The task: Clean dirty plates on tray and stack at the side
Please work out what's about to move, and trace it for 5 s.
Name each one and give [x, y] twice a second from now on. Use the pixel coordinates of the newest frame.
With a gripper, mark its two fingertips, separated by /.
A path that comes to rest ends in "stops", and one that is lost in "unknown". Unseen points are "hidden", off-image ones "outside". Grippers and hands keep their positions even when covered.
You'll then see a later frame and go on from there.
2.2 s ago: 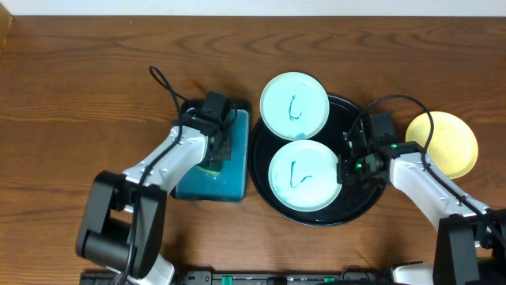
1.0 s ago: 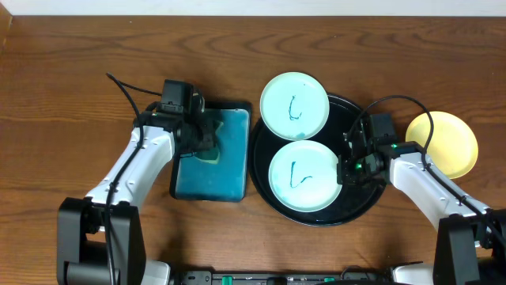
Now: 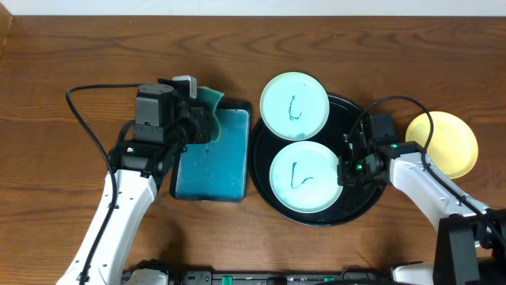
green and yellow sponge: [209, 115] [222, 107] [222, 106] [214, 107] [212, 108] [212, 108] [212, 108] [212, 108] [206, 123] [212, 137] [220, 148]
robot's left gripper: [205, 114]/[207, 114] [218, 105]/[220, 105] [208, 102]/[210, 102] [208, 108]/[209, 108] [208, 108]/[209, 108] [208, 108]/[209, 108] [208, 108]/[209, 108] [208, 108]/[209, 108] [202, 121]/[204, 121] [200, 145]/[202, 144] [208, 156]/[210, 155]

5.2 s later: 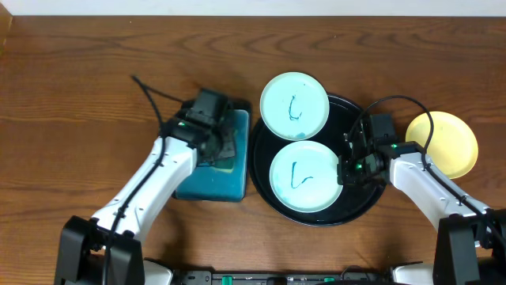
green and yellow sponge: [224, 153] [287, 166] [306, 187] [297, 185] [290, 184] [301, 186] [292, 177] [293, 184] [307, 184] [264, 164] [226, 149]
robot's left gripper: [221, 146]/[224, 146] [287, 160]/[289, 161] [307, 180]/[309, 181] [290, 172]/[292, 172] [289, 181]/[292, 182] [308, 186]/[310, 186] [283, 171]/[285, 171] [301, 189]/[303, 189] [307, 179]/[309, 179] [277, 159]/[279, 160] [220, 142]/[222, 142]
robot's right gripper: [339, 176]/[339, 176] [338, 179]/[338, 179] [337, 186]/[337, 186] [335, 187]/[335, 187] [337, 187]/[337, 187] [338, 187]/[338, 187] [336, 187]/[336, 187] [339, 186]/[339, 186] [338, 186]/[338, 186] [337, 185]/[337, 185] [337, 182]/[337, 182]

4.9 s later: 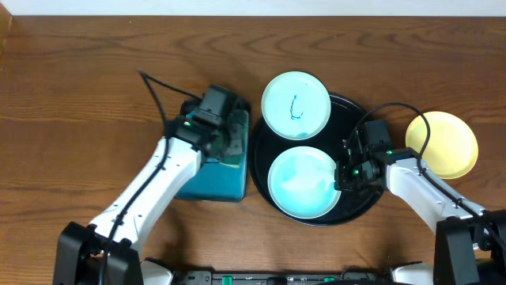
green and yellow sponge: [230, 147] [213, 155] [213, 155] [213, 157] [213, 164] stops
pale green plate: [304, 182] [297, 176] [309, 165] [342, 148] [340, 149] [330, 147] [327, 146] [330, 146] [330, 144] [332, 140] [333, 137]
robot's left gripper: [229, 142]/[231, 142] [211, 149]/[213, 149] [209, 150]/[211, 149] [209, 149]/[211, 149] [211, 157]/[213, 157] stops
robot's right gripper: [337, 182]/[337, 182] [326, 181]/[326, 181] [347, 166]/[347, 166] [383, 150]/[383, 150] [372, 145]/[372, 145] [356, 139]/[356, 139] [349, 135]/[349, 135] [351, 132]/[351, 132] [350, 129]/[350, 129] [354, 126]/[354, 126] [360, 124]/[360, 124]

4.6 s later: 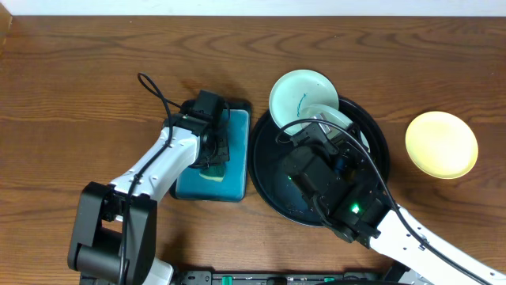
pale green plate: [333, 139] [334, 137] [360, 134] [386, 131] [426, 142] [443, 144] stops
pale green plate: [304, 104] [304, 104] [304, 104] [304, 104] [304, 104] [304, 104] [304, 104] [304, 104] [302, 104] [302, 120] [304, 146]
robot's right gripper: [354, 126]/[354, 126] [356, 126]/[356, 126] [368, 128]/[368, 128] [421, 149]/[421, 149] [458, 178]/[458, 178] [449, 150]/[458, 172] [376, 117]/[394, 125] [335, 108]/[353, 109] [332, 110]/[339, 113] [331, 126]/[331, 126] [338, 158]/[338, 158]

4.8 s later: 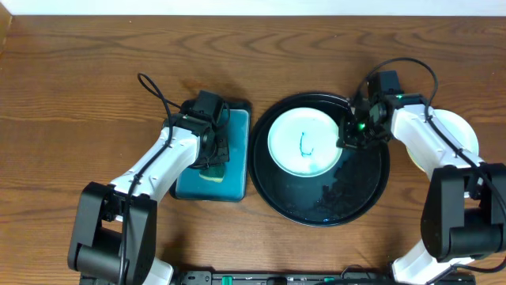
green and yellow sponge: [213, 164] [213, 160] [214, 155] [215, 158] [214, 149] [214, 144] [213, 142] [211, 137] [209, 130] [207, 123] [206, 121]
pale green plate: [304, 142] [304, 152] [304, 163] stops
robot's left gripper: [211, 158]/[213, 158] [211, 156]/[213, 156] [212, 144]/[215, 144] [214, 152]/[216, 152] [212, 139]/[214, 139] [213, 152]/[215, 152] [212, 146]/[214, 146] [212, 131]/[214, 131] [207, 123]/[208, 123] [202, 121]/[203, 121] [202, 121]/[203, 121]
robot's right gripper: [338, 146]/[338, 146] [337, 168]/[337, 168] stops

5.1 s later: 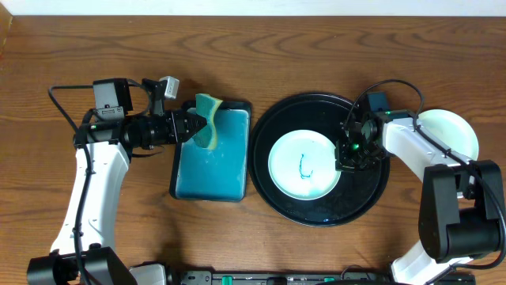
green and yellow sponge: [206, 121] [206, 121] [206, 128] [203, 139] [205, 145] [212, 142] [219, 139] [261, 148] [297, 170] [294, 175] [287, 174]
pale green plate: [304, 165] [304, 165] [304, 165] [304, 165] [304, 165] [302, 165] [301, 166] [294, 169] stops
robot's left gripper: [202, 121]/[203, 121] [202, 121]/[203, 121] [207, 130]/[209, 131] [197, 136]/[199, 136] [197, 143]/[199, 143] [199, 144]/[201, 144] [210, 150]/[212, 150] [263, 139]/[265, 140] [295, 163]/[298, 163] [289, 167]/[291, 167] [285, 168]/[287, 168]
robot's right gripper: [337, 168]/[337, 168] [337, 168]/[337, 168] [337, 167]/[337, 167] [337, 167]/[337, 167] [337, 167]/[337, 167] [337, 167]/[337, 167] [337, 167]/[337, 167] [324, 170]/[324, 170] stops

